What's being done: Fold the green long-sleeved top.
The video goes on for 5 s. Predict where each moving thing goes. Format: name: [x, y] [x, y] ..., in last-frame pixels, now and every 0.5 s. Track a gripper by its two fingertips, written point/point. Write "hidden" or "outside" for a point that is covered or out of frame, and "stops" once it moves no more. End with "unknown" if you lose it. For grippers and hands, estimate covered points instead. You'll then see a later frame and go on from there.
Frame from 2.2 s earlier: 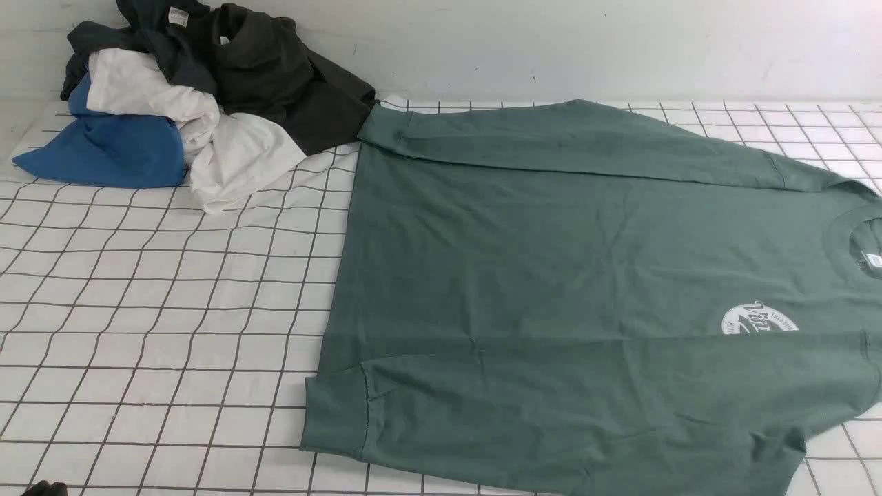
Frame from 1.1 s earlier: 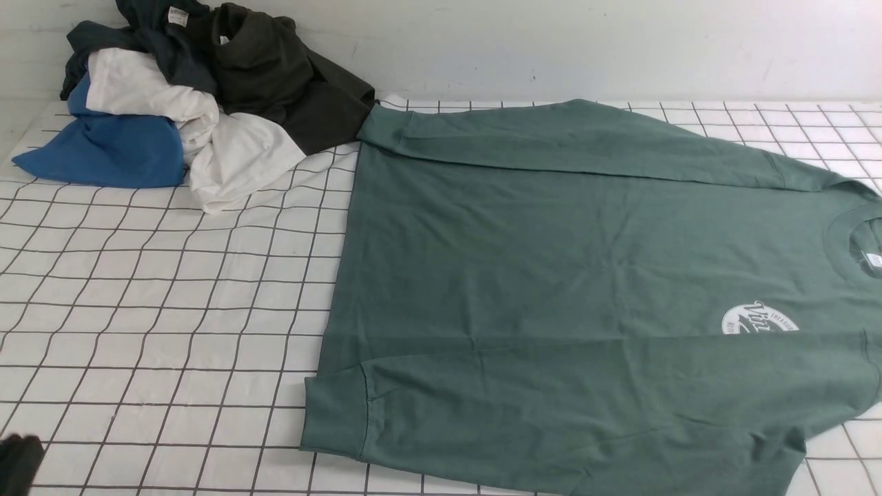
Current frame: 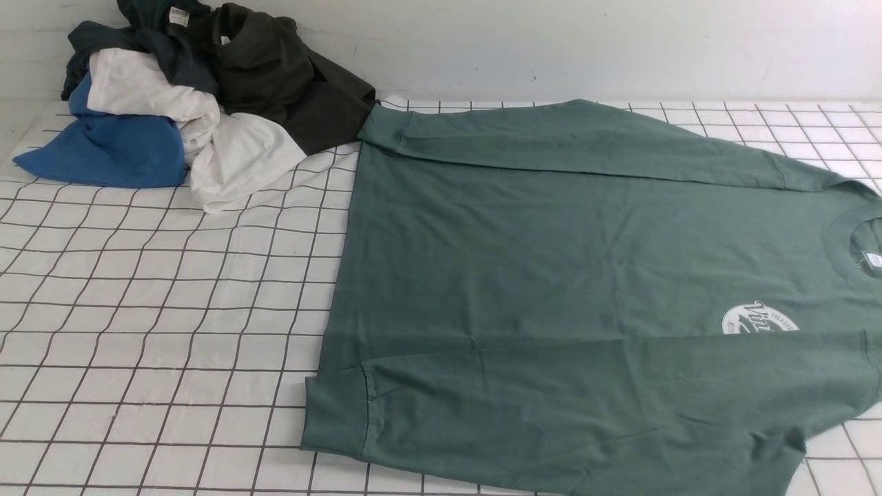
robot's left gripper: outside [142, 250]/[145, 250] [295, 405]/[298, 406] [318, 383]/[330, 384] [301, 393]/[339, 396] [318, 336]/[319, 336] [375, 149]/[376, 149] [321, 201]/[350, 206] [239, 423]/[277, 439] [303, 439]/[340, 446] [342, 438]/[344, 438]
robot's right gripper: outside outside [689, 405]/[690, 405] [671, 420]/[672, 420] [663, 416]/[664, 416] [660, 414]/[660, 414] [660, 411]/[660, 411] [680, 418]/[680, 418] [714, 416]/[717, 414] [699, 409]/[735, 390] [715, 433]/[717, 432]

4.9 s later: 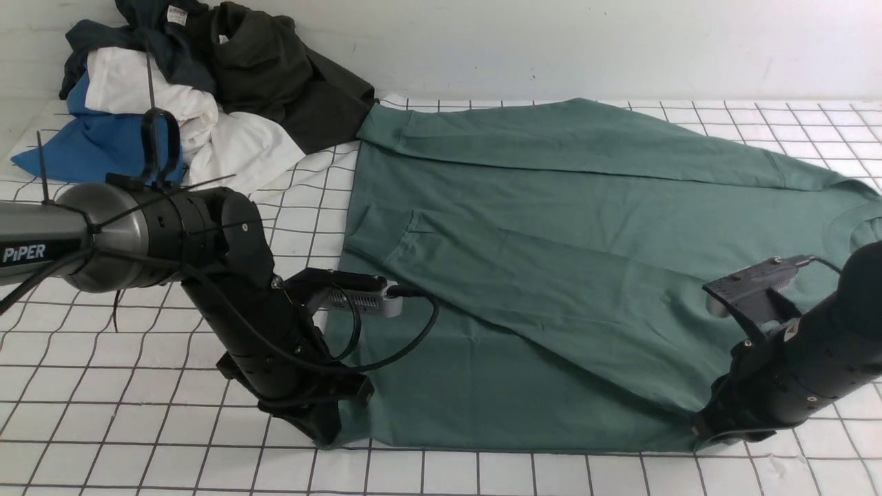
green long-sleeved top: [587, 280] [589, 293] [586, 305] stops
robot's left gripper: [326, 437]/[329, 438] [306, 463]/[307, 464] [338, 314]/[358, 324] [368, 144]/[398, 150] [353, 141]/[396, 137] [377, 132]/[378, 132] [351, 142]/[384, 140] [370, 97]/[399, 100] [364, 132]/[384, 132] [372, 112]/[372, 112] [374, 101]/[374, 101]
robot's right gripper: [712, 430]/[717, 427] [738, 462]/[739, 461] [727, 477]/[746, 466] [696, 430]/[717, 421] [670, 417]/[685, 414] [667, 410]/[682, 408] [676, 423]/[691, 420] [671, 411]/[686, 408] [671, 411]/[686, 408] [670, 411]/[685, 407] [680, 402]/[695, 398]

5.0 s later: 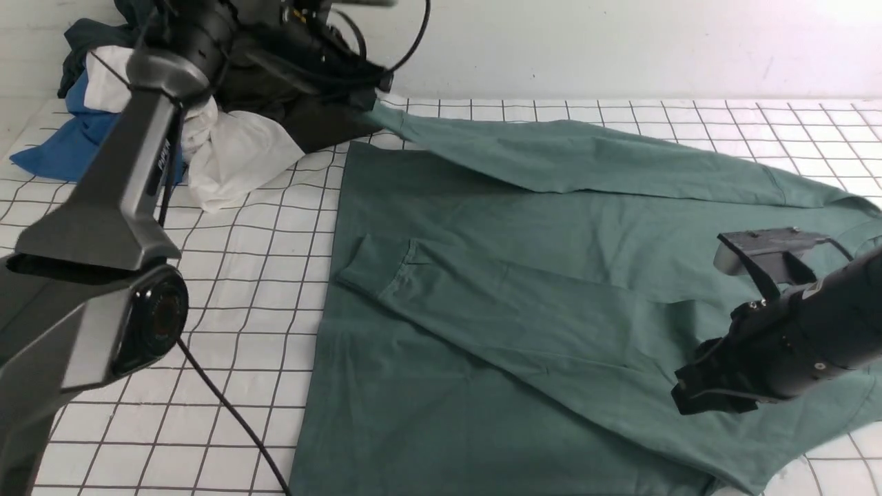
green long-sleeved top: [584, 310] [580, 322] [579, 325] [579, 325] [584, 319] [587, 311] [589, 304] [584, 275] [577, 238] stops
robot's left gripper: [374, 101]/[374, 101] [361, 215]/[361, 215] [314, 331]/[328, 337] [313, 456]/outside [325, 473]/[325, 475] [265, 365]/[265, 365] [263, 366]/[263, 366] [254, 321]/[254, 321] [312, 133]/[312, 133] [329, 122]/[358, 132] [413, 226]/[414, 226]
robot's right gripper: [680, 402]/[695, 398] [736, 328]/[752, 320] [732, 324]/[748, 316] [707, 332]/[723, 324] [703, 345]/[714, 336] [823, 449]/[838, 418] [814, 454]/[823, 426] outside [789, 149]/[791, 148] [755, 160]/[782, 146] [610, 202]/[610, 202]

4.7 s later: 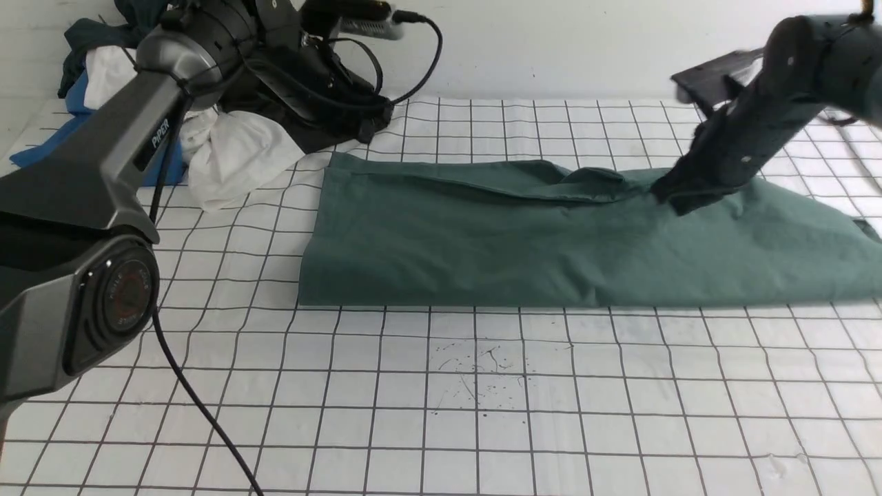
green long-sleeved top: [582, 237] [582, 234] [582, 233] [582, 233] [582, 233] [588, 233] [568, 231] [516, 231] [497, 240] stops
robot's left gripper: [348, 132]/[373, 137] [429, 229]/[429, 229] [392, 138]/[392, 138] [271, 99]/[271, 99] [95, 304]/[95, 304] outside [40, 439]/[40, 439] [112, 403]/[112, 403] [119, 385]/[119, 385] [135, 362]/[135, 362] [309, 200]/[309, 200]
robot's right gripper: [682, 207]/[689, 204] [631, 149]/[631, 149] [797, 212]/[797, 211] outside [840, 260]/outside outside [815, 101]/[817, 101] [378, 203]/[380, 202] [330, 162]/[361, 148] [442, 218]/[445, 215] [544, 103]/[544, 103]

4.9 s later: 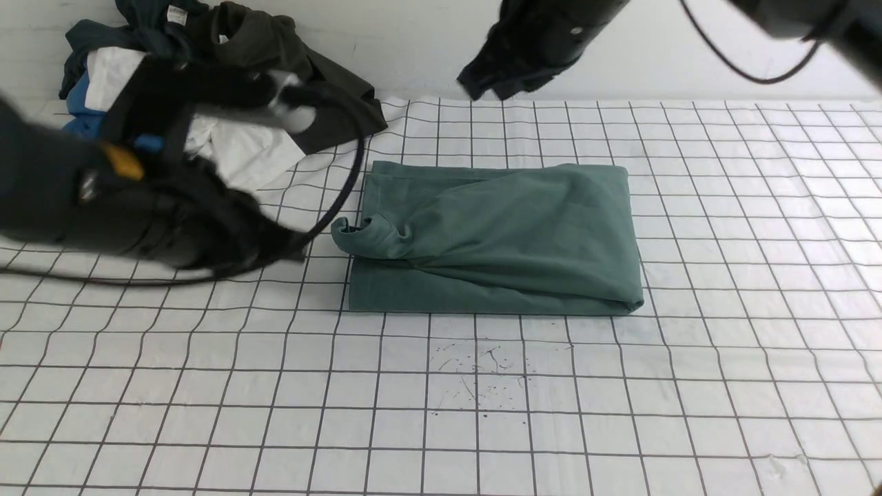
robot's left gripper: [272, 245]/[272, 245] [365, 188]/[382, 191] [386, 217]/[398, 218] [343, 161]/[345, 162] [307, 132]/[334, 136] [344, 231]/[361, 235] [309, 187]/[314, 189] outside outside outside/[3, 462] [5, 476]/[10, 478]
robot's right gripper: [505, 88]/[505, 88] [539, 253]/[539, 253] [522, 283]/[522, 283] [534, 317]/[534, 317] [541, 255]/[541, 255] [554, 264]/[554, 264] [592, 191]/[592, 191] outside outside outside outside

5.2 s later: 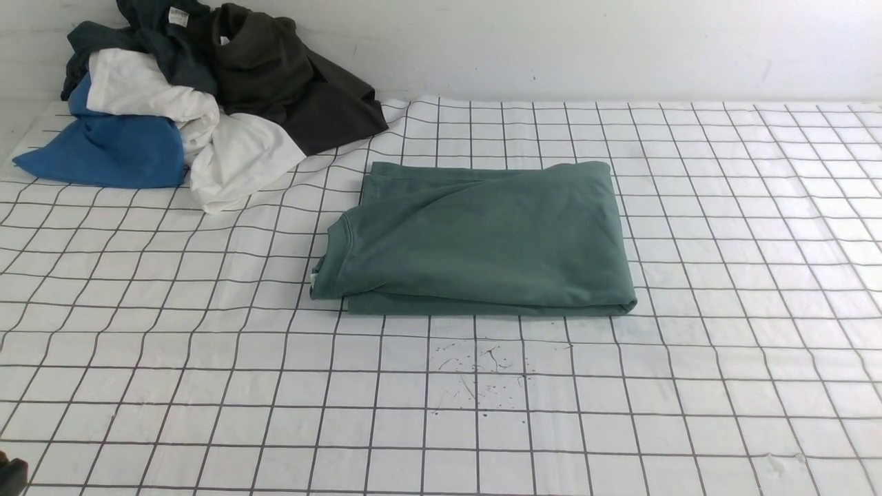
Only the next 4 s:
robot's left gripper: [5, 476]/[10, 478] [4, 476]/[10, 478] [4, 476]/[10, 478] outside outside outside stops

